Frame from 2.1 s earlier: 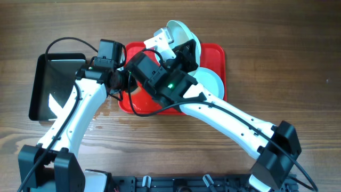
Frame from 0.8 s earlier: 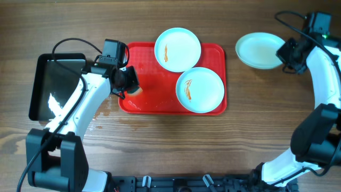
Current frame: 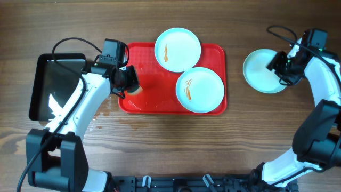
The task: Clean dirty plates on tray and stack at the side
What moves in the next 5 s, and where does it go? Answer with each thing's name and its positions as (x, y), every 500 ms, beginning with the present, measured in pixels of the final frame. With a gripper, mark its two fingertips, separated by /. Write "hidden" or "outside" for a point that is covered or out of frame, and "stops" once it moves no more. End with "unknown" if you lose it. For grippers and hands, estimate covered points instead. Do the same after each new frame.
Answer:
light blue plate: (178, 50) (178, 50) (175, 49) (166, 46) (155, 65) (146, 84) (148, 84) stops
orange sponge: (135, 88) (135, 88) (136, 89) (136, 89) (132, 87) (129, 87) (135, 90) (147, 86) (150, 84) (138, 85) (157, 75)
robot's left gripper: (132, 83)/(132, 83) (133, 86)/(133, 86) (133, 85)/(133, 85) (133, 85)/(133, 85) (127, 79)/(127, 79) (125, 82)/(125, 82) (130, 87)/(130, 87) (145, 86)/(145, 86) (155, 86)/(155, 86) (129, 84)/(129, 84) (162, 70)/(162, 70)
robot's right gripper: (267, 66)/(277, 74) (195, 50)/(209, 52) (197, 50)/(202, 51) (193, 50)/(194, 50) (177, 65)/(177, 65) (167, 86)/(167, 86) (173, 84)/(173, 84) stops

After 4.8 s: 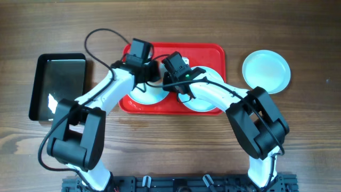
light blue plate: (148, 83) (150, 83) (149, 83) (147, 85) (145, 88) (145, 88) (147, 86) (148, 85) (147, 84) (150, 78) (167, 48)
orange sponge: (155, 76) (160, 73) (157, 77) (147, 82) (137, 87) (135, 93) (146, 92) (148, 89) (135, 87) (133, 80) (135, 87)
robot's left gripper: (153, 75)/(153, 75) (165, 72)/(165, 72) (156, 78)/(156, 78) (155, 78)/(155, 78) (130, 83)/(130, 83) (126, 94)/(126, 94) (146, 86)/(146, 86) (150, 89)/(150, 89) (125, 91)/(125, 91) (126, 77)/(126, 77) (133, 81)/(133, 81)
robot's right gripper: (171, 84)/(171, 84) (172, 83)/(172, 83) (172, 83)/(172, 83) (172, 83)/(172, 83) (169, 85)/(169, 85) (168, 87)/(168, 87) (170, 85)/(170, 85) (171, 85)/(171, 85) (168, 86)/(168, 86) (171, 83)/(171, 83) (191, 38)/(191, 38)

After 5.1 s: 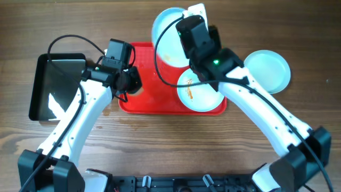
light blue plate: (174, 37) (179, 34) (184, 41) (181, 39) (195, 40) (260, 49) (266, 68) (267, 71) stops
orange sponge: (135, 88) (135, 88) (135, 88) (128, 88) (130, 88) (131, 88) (132, 87) (132, 87) (137, 86) stops
robot's right gripper: (201, 30)/(202, 30) (196, 28)/(196, 28) (191, 31)/(191, 31) (193, 37)/(193, 37) (221, 32)/(221, 32) (292, 69)/(292, 69) (288, 81)/(289, 82) (274, 65)/(281, 73) (219, 75)/(230, 77) (223, 86)/(227, 87) (223, 88)/(227, 89)

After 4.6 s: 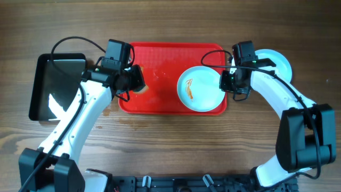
light blue plate: (201, 89) (200, 87) (200, 86) (197, 86) (194, 86) (193, 85) (176, 87) (161, 83) (159, 81) (156, 84) (153, 87)
orange sponge: (140, 86) (140, 86) (140, 86) (140, 86) (140, 86) (140, 86) (140, 86) (145, 88) (148, 89) (144, 90) (141, 91)
robot's left gripper: (138, 81)/(138, 81) (138, 81)/(138, 81) (138, 81)/(138, 81) (138, 81)/(138, 81) (138, 81)/(138, 81) (138, 81)/(138, 81) (138, 81)/(138, 81) (139, 84)/(139, 84) (152, 87)/(152, 87) (157, 84)/(157, 84) (135, 89)/(135, 89)
robot's right gripper: (223, 87)/(227, 88) (223, 88)/(227, 89) (218, 90)/(222, 91) (211, 91)/(214, 92) (216, 85)/(223, 86) (211, 89)/(218, 90) (199, 89)/(199, 89) (182, 84)/(182, 84) (180, 86)/(180, 86) (176, 88)/(177, 88) (177, 89)/(177, 89)

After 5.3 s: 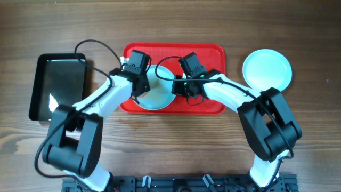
light blue plate: (153, 87) (155, 86) (151, 86) (154, 85) (156, 84) (152, 85) (154, 83) (155, 83) (153, 84) (160, 83) (189, 72)
orange sponge: (142, 91) (153, 86) (139, 85) (145, 93) (157, 87) (143, 87) (141, 77) (157, 81) (141, 85) (128, 84) (133, 92)
robot's left gripper: (138, 88)/(138, 88) (157, 82)/(157, 82) (132, 85)/(133, 85) (137, 94)/(137, 94) (153, 85)/(154, 85) (131, 90)/(131, 90) (131, 73)/(131, 73) (160, 82)/(160, 82) (135, 85)/(135, 85) (123, 79)/(123, 79) (131, 95)/(131, 95)
robot's right gripper: (176, 91)/(176, 91) (176, 90)/(177, 90) (174, 91)/(174, 91) (177, 91)/(177, 91) (178, 90)/(178, 90) (175, 92)/(175, 92) (177, 90)/(177, 90) (178, 90)/(178, 90) (177, 90)/(177, 90) (183, 88)/(184, 88) (213, 66)/(213, 66)

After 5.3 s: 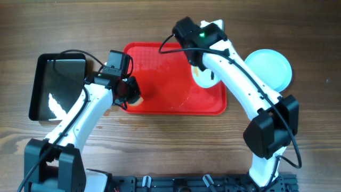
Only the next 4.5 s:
light blue plate: (206, 65) (195, 58) (195, 58) (194, 59) (185, 67) (225, 61) (265, 55) (272, 61) (267, 68) (267, 71)
robot's right gripper: (227, 55)/(227, 55) (205, 51)/(205, 51) (205, 51)/(205, 51) (203, 53)/(204, 53) (200, 60)/(201, 60) (210, 60)/(210, 60) (284, 63)/(285, 63) (289, 77)/(289, 77) (291, 78)/(291, 78) (285, 70)/(298, 82)

